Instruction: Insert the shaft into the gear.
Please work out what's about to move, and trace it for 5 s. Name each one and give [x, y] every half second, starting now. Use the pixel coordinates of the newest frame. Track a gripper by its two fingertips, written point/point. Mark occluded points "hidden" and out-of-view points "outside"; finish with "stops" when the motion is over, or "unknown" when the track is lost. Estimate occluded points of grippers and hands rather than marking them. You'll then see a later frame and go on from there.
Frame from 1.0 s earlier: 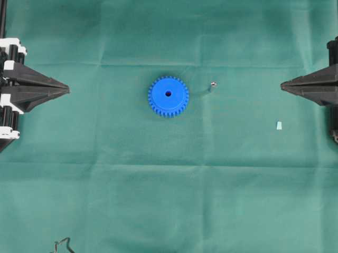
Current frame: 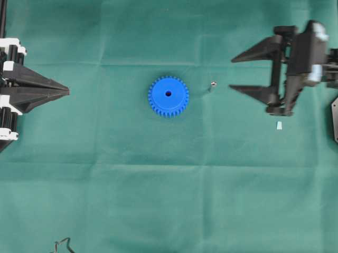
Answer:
small metal shaft: [212, 86] [212, 86] [212, 86] [212, 84] [214, 79] [211, 73] [179, 76] [171, 84] [169, 90] stops
robot's right gripper: [223, 90]/[228, 56] [200, 99]/[207, 71] [201, 94]/[206, 74] [204, 88]/[206, 83] [208, 80]/[210, 74] [211, 73]/[212, 67] [170, 77]/[171, 71] [166, 80]/[167, 74] [161, 94]/[162, 88] stops

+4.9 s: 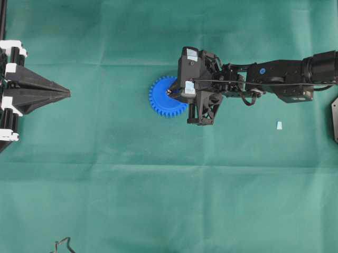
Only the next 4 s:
robot's right gripper: [162, 96]/[163, 90] [159, 99]/[162, 87] [157, 107]/[164, 76] [164, 98]/[170, 61] [223, 91]/[228, 49] [284, 95]/[288, 51] [287, 97]/[290, 53] stops

